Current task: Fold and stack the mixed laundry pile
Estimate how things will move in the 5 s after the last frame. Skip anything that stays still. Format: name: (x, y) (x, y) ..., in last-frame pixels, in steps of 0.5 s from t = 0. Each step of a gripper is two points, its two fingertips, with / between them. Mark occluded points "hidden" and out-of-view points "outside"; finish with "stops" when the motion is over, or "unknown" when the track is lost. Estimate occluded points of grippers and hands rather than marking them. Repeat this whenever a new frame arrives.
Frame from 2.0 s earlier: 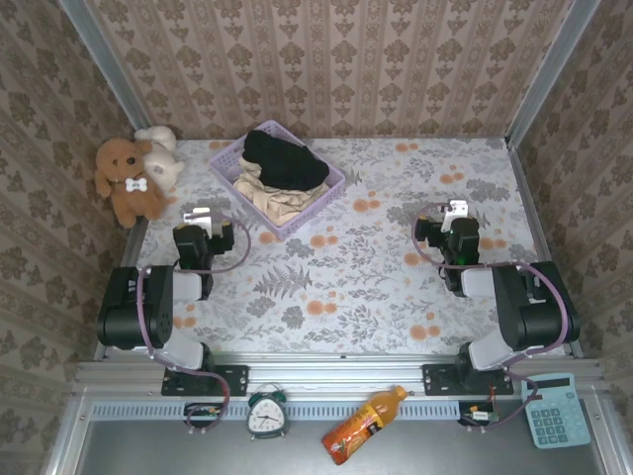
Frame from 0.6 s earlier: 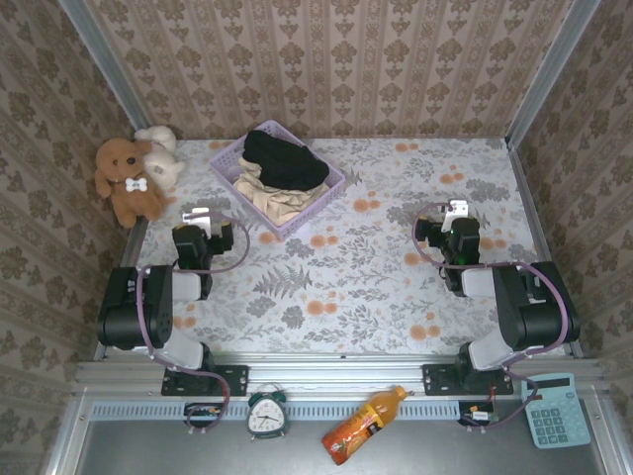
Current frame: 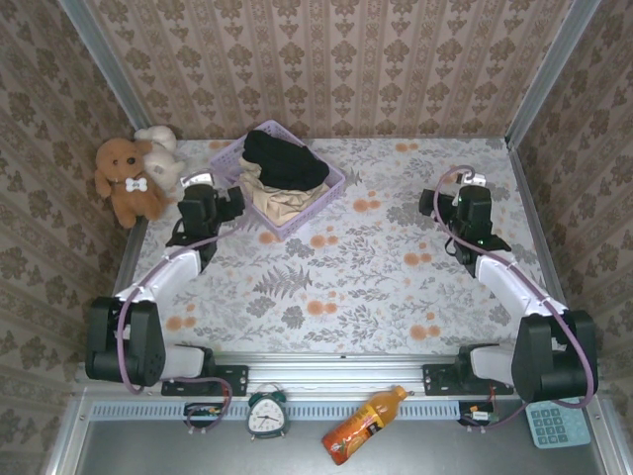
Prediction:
black T-shirt: (284, 161) (269, 177) (254, 193) (245, 203) (242, 204) (255, 193) (327, 193) (399, 220) (394, 220) (388, 220) (393, 227)
purple plastic laundry basket: (278, 179) (262, 191) (245, 202) (235, 210) (233, 211) (233, 211) (233, 211) (227, 211) (212, 211) (197, 212) (194, 212)
beige garment: (278, 190) (259, 200) (241, 209) (229, 216) (228, 217) (228, 217) (228, 217) (223, 217) (210, 217) (197, 217) (195, 217)
robot's left gripper: (196, 200)/(231, 191) (247, 224)/(269, 208) (202, 245)/(220, 227) (143, 267)/(160, 245) (214, 216)/(238, 200) (253, 181)/(254, 180) (364, 129)/(365, 129) (342, 192)/(372, 190) (268, 210)/(298, 201) (260, 204)/(289, 194) (318, 216)/(344, 213)
robot's right gripper: (430, 194)/(464, 202) (403, 208)/(437, 213) (404, 208)/(439, 214) (404, 210)/(438, 215) (401, 210)/(435, 215) (403, 209)/(437, 213) (425, 201)/(460, 210) (437, 211)/(468, 224) (412, 224)/(421, 227) (393, 177)/(393, 177) (421, 204)/(444, 213)

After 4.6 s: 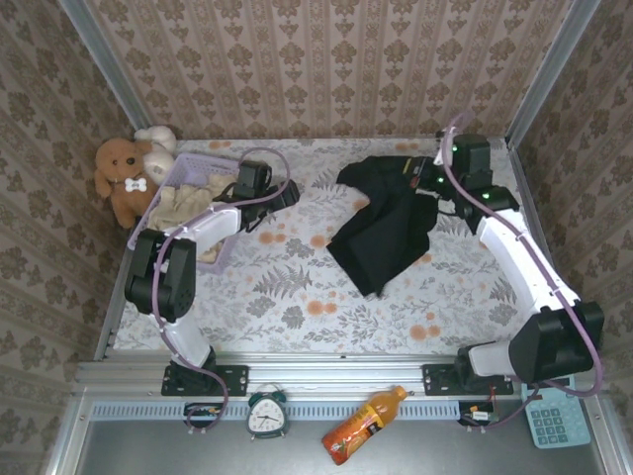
black T-shirt: (387, 220) (395, 229) (404, 237) (404, 237) (404, 237) (404, 237) (404, 236) (398, 231) (372, 203) (352, 169) (356, 156)
robot's left gripper: (264, 203)/(292, 193) (325, 222)/(351, 219) (324, 245)/(348, 245) (325, 244)/(342, 245) (341, 243)/(342, 243) (348, 229)/(349, 229) (339, 241)/(357, 244) (346, 238)/(347, 238) (269, 138)/(270, 138) (255, 84)/(256, 84) (256, 81)/(257, 81)
robot's right gripper: (409, 167)/(410, 167) (415, 207)/(438, 214) (397, 245)/(417, 251) (399, 235)/(418, 241) (413, 225)/(414, 225) (430, 212)/(431, 212) (443, 206)/(444, 206) (442, 206)/(443, 206) (456, 163)/(457, 163) (465, 106)/(466, 107) (471, 86)/(471, 86)

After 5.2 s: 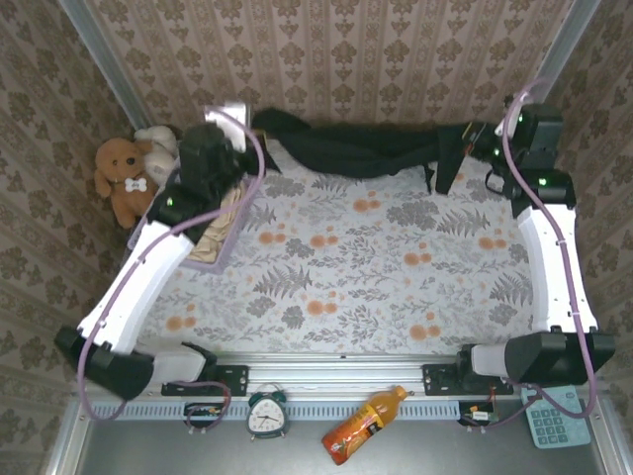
black T-shirt: (358, 150) (364, 240) (364, 240) (363, 236) (362, 231) (362, 231) (344, 229) stops
robot's left gripper: (258, 134)/(259, 134) (265, 208)/(293, 208) (327, 208)/(334, 208) (310, 240)/(318, 240) (301, 229)/(314, 227) (328, 246)/(339, 244) (300, 231)/(310, 228) (294, 229)/(305, 227) (305, 212)/(326, 209) (311, 210)/(331, 208) (300, 226)/(321, 226)
robot's right gripper: (471, 129)/(472, 130) (452, 195)/(475, 210) (428, 234)/(449, 246) (424, 199)/(442, 214) (439, 172)/(460, 184) (455, 210)/(475, 215) (471, 208)/(472, 209) (479, 180)/(482, 181) (453, 205)/(475, 213) (423, 246)/(436, 252) (433, 242)/(433, 243)

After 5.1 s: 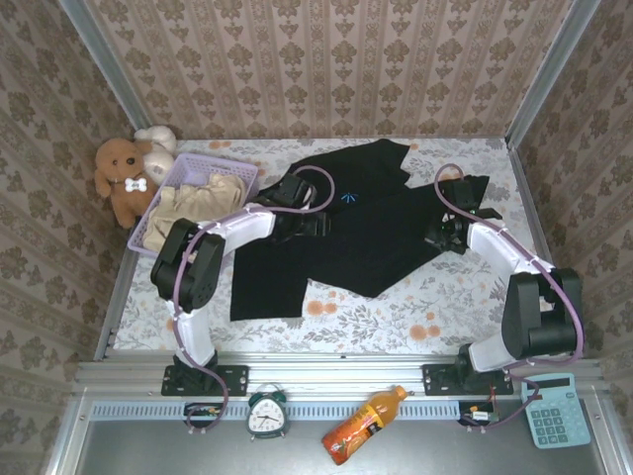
black T-shirt: (343, 226) (347, 219) (348, 216) (348, 216) (350, 217) (357, 223) (357, 224) (355, 231) (351, 236) stops
robot's left gripper: (303, 228)/(324, 228) (335, 240)/(356, 253) (332, 221)/(354, 233) (305, 229)/(328, 235) (285, 231)/(307, 235) (288, 238)/(311, 243) (291, 216)/(313, 219) (284, 250)/(306, 250) (293, 228)/(316, 229) (353, 187)/(357, 188) (328, 177)/(331, 175)
robot's right gripper: (436, 240)/(436, 240) (422, 183)/(423, 184) (409, 191)/(428, 198) (439, 220)/(455, 232) (449, 222)/(449, 222) (457, 259)/(482, 266) (443, 232)/(455, 240) (433, 262)/(447, 274) (437, 255)/(452, 265) (443, 193)/(455, 200) (432, 186)/(447, 195)

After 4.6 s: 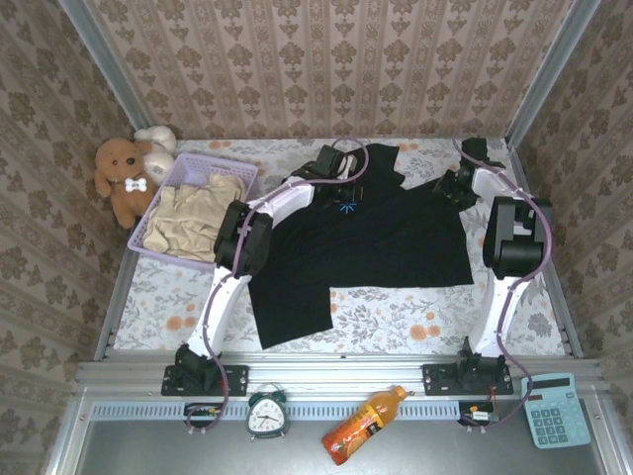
black T-shirt: (350, 237) (347, 234) (344, 231) (355, 236) (359, 238) (361, 238) (366, 240) (370, 241) (370, 241) (356, 231) (359, 228)
robot's left gripper: (354, 195)/(358, 195) (316, 169)/(319, 167) (300, 166)/(303, 164) (305, 164)/(320, 155) (297, 157)/(318, 149) (281, 211)/(303, 203) (281, 231)/(304, 222) (329, 161)/(346, 157) (329, 170)/(344, 164) (293, 157)/(309, 148) (297, 169)/(322, 162)
robot's right gripper: (440, 193)/(451, 199) (430, 186)/(447, 196) (408, 230)/(417, 235) (432, 270)/(441, 275) (438, 201)/(451, 208) (443, 190)/(453, 199) (466, 188)/(475, 199) (456, 203)/(467, 215) (438, 227)/(449, 239) (445, 211)/(456, 222) (443, 197)/(454, 207)

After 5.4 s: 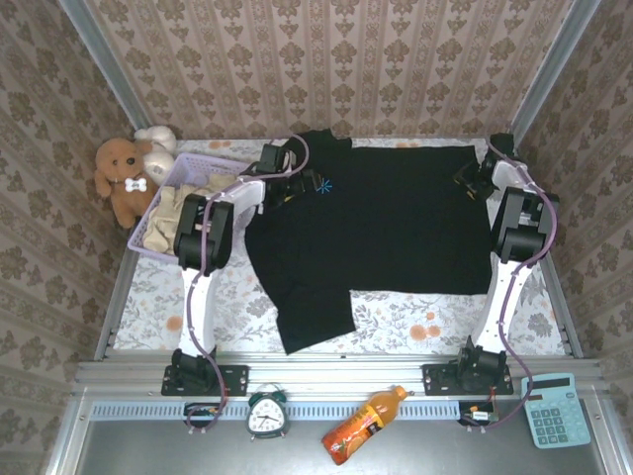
black T-shirt: (362, 227) (366, 220) (366, 220) (366, 220) (368, 219) (368, 219) (367, 219) (367, 219) (366, 218) (368, 202) (370, 192)
robot's left gripper: (294, 194)/(317, 185) (299, 175)/(323, 166) (304, 179)/(331, 175) (300, 218)/(327, 213) (301, 221)/(328, 217) (295, 269)/(324, 280) (284, 328)/(303, 340) (297, 334)/(306, 339) (295, 312)/(296, 312) (295, 216)/(296, 216) (291, 138)/(322, 142)
robot's right gripper: (459, 182)/(469, 193) (463, 180)/(474, 192) (484, 215)/(501, 229) (481, 278)/(492, 287) (490, 276)/(490, 277) (475, 270)/(475, 270) (471, 267)/(472, 268) (473, 270)/(473, 270) (476, 271)/(476, 272) (484, 232)/(485, 232) (472, 165)/(488, 190)

